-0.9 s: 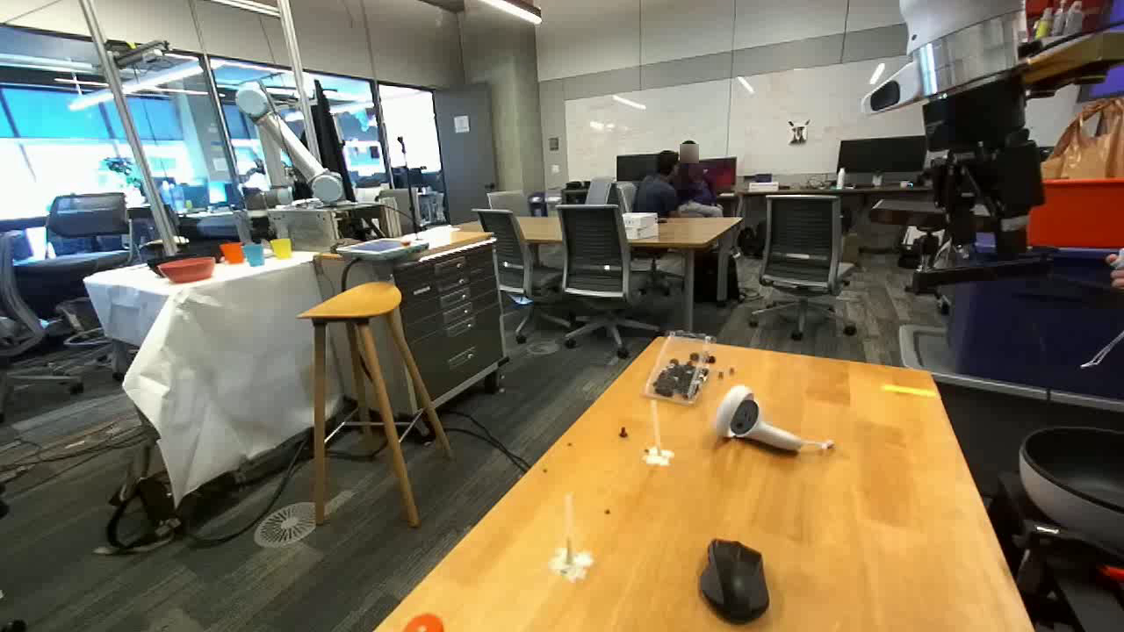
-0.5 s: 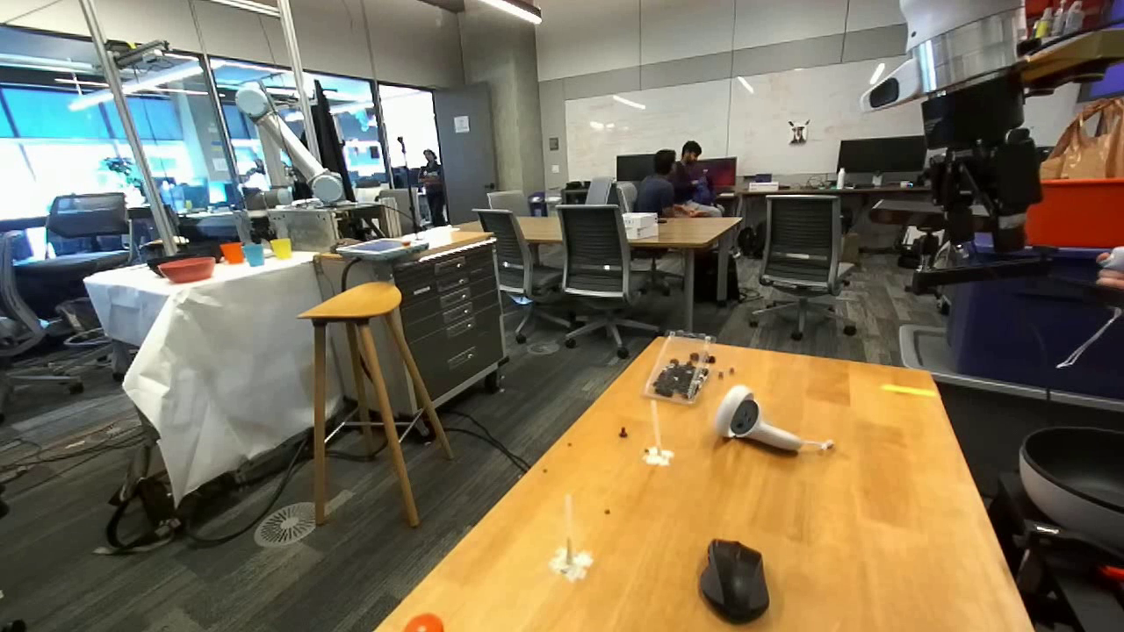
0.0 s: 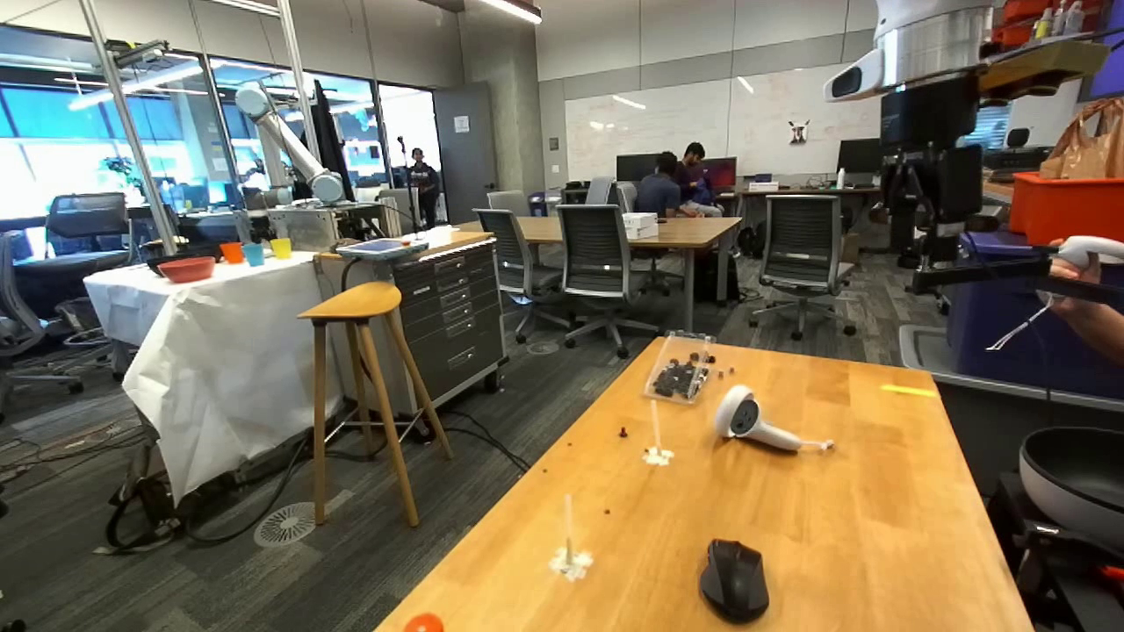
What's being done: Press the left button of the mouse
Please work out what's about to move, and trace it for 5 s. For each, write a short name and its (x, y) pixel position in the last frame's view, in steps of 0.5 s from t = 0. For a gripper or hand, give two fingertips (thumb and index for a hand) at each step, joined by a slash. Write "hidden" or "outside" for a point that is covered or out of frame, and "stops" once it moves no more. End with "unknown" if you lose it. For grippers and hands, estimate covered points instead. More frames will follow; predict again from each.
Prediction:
white VR controller: (1085, 260) (1029, 303) (1020, 332) (1014, 361) (1008, 390) (1004, 406) (1001, 415) (1004, 409) (1012, 377) (1022, 344) (1039, 308)
human hand: (1075, 244)/(1054, 249) (1026, 283)/(1006, 289) (1015, 315)/(993, 319) (1008, 345)/(983, 349) (1001, 376)/(973, 379) (996, 392)/(966, 396) (993, 401)/(964, 407) (995, 395)/(967, 402) (1004, 365)/(976, 370) (1015, 332)/(987, 337) (1030, 294)/(1005, 301)
gripper: (902, 246)/(941, 259) (809, 290)/(836, 311) (747, 369)/(751, 378) (727, 418)/(727, 421) (722, 460)/(723, 463) (716, 498)/(717, 501) (713, 520)/(714, 523) (721, 530)/(722, 533) (725, 530)/(725, 534) (713, 496)/(713, 499) (717, 438)/(717, 441)

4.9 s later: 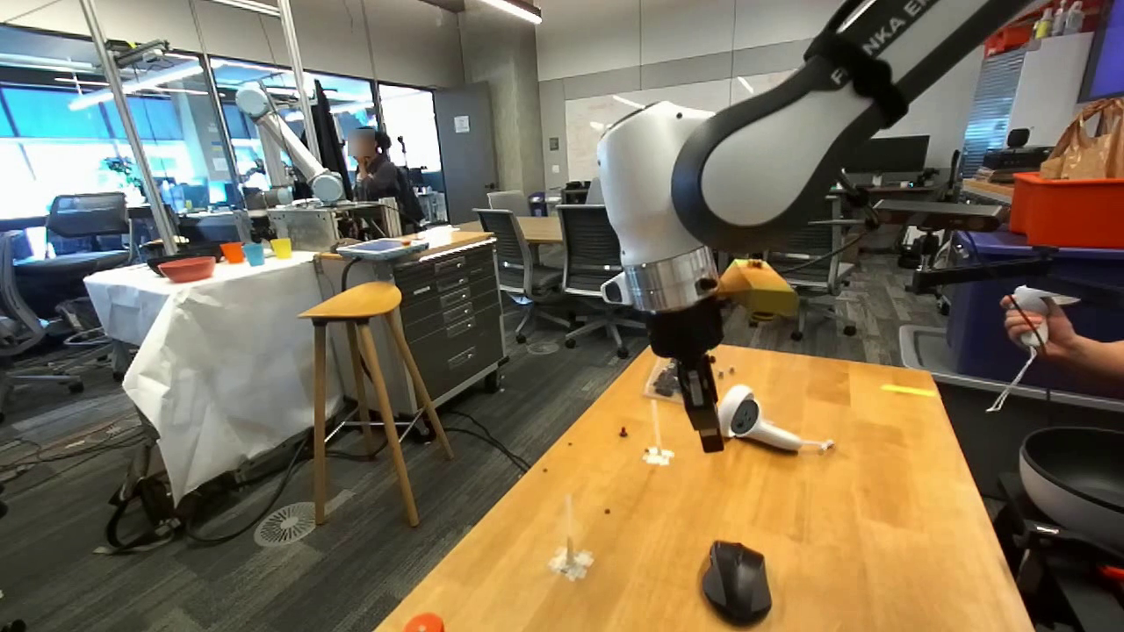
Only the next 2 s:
white VR controller: (1036, 311) (1055, 291) (1066, 274) (1064, 266) (1057, 267)
human hand: (1027, 297)/(1003, 304) (1045, 279)/(1019, 284) (1053, 263)/(1025, 267) stops
gripper: (714, 445)/(715, 448) (740, 388)/(744, 396) (750, 329)/(768, 347) (770, 302)/(794, 318) (773, 300)/(798, 316)

